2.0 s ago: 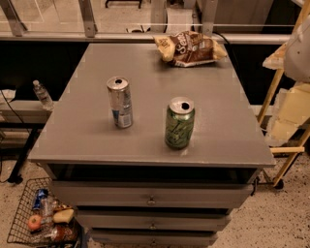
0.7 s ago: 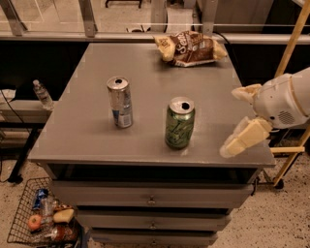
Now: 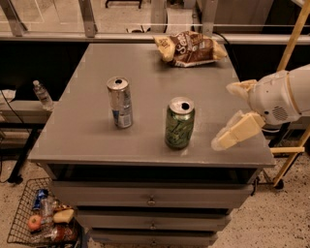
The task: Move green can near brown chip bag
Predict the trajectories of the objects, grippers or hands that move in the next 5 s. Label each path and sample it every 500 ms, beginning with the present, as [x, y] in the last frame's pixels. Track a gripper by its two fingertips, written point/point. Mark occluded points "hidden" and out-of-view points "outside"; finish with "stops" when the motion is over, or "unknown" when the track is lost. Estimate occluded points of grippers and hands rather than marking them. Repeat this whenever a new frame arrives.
green can: [180, 123] [180, 123] [180, 123] [180, 123] [180, 123] [180, 123] [180, 123] [181, 120] [193, 113] [207, 105] [215, 99]
robot gripper: [214, 145]/[228, 88] [200, 151]/[216, 94] [187, 154]/[209, 99] [176, 156]/[203, 103] [165, 158]/[198, 108] [165, 150]/[192, 115] [165, 142]/[187, 122] [167, 139]/[189, 120] [178, 132]/[201, 114] [191, 124]/[214, 107] [199, 117]/[222, 102]

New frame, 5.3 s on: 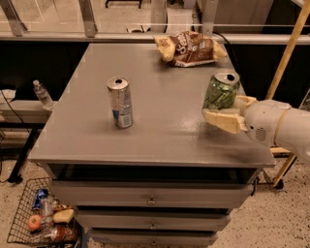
green can: [220, 94] [221, 81] [221, 68] [219, 59] [214, 57] [209, 54] [207, 55] [206, 55] [203, 58] stops
robot gripper: [204, 113]/[228, 98] [205, 99]/[226, 85] [205, 86]/[225, 73] [204, 75]/[223, 64] [200, 72]/[218, 61] [196, 68]/[213, 59] [195, 68]/[212, 58] [193, 69]/[211, 57] [189, 69]/[209, 52] [184, 73]/[207, 46] [189, 74]/[211, 45]

